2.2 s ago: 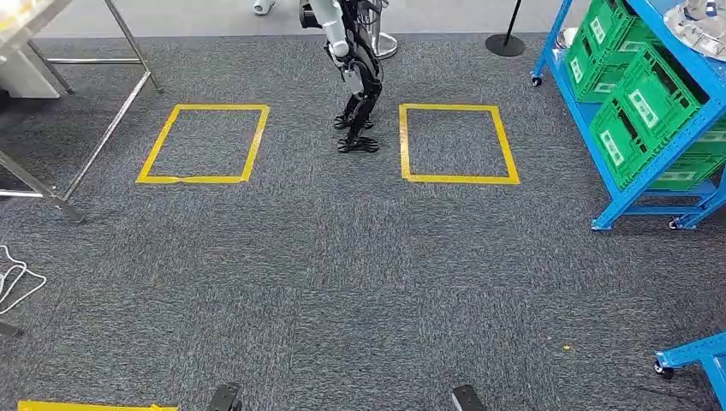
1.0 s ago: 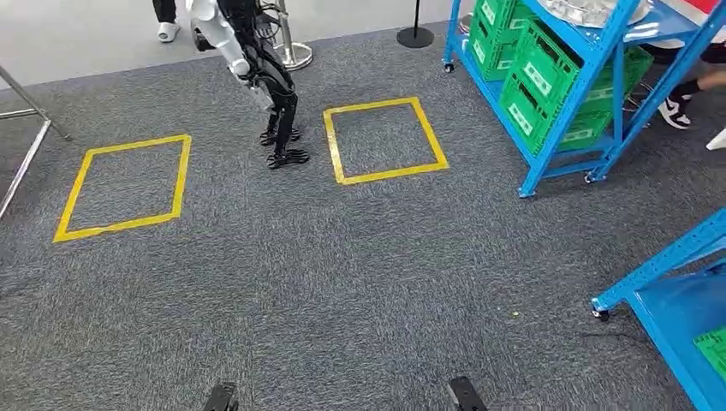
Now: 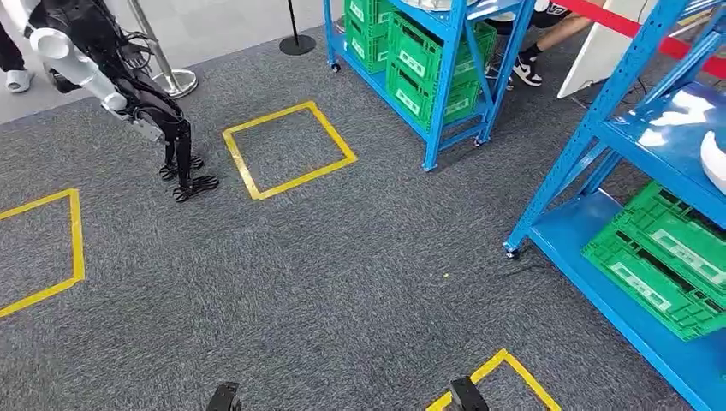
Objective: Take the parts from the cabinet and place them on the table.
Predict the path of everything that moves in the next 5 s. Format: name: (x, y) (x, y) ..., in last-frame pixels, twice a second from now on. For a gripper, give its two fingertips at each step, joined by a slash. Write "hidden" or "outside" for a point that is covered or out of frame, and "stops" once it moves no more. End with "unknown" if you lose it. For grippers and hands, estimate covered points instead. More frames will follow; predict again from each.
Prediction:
left gripper: (230, 383)/(237, 403) (229, 382)/(235, 403) (232, 381)/(238, 402) (230, 381)/(236, 402) (232, 380)/(238, 400) (234, 379)/(240, 399) (235, 375)/(240, 395) (236, 369)/(238, 390) (237, 365)/(238, 387) (240, 370)/(241, 393) (244, 375)/(245, 399)
right gripper: (459, 379)/(457, 401) (459, 384)/(457, 405) (461, 384)/(459, 406) (460, 387)/(458, 408) (462, 387)/(459, 408) (464, 387)/(461, 408) (465, 387)/(461, 407) (464, 386)/(459, 406) (464, 388)/(459, 406) (468, 398)/(464, 408) (473, 409)/(468, 409)

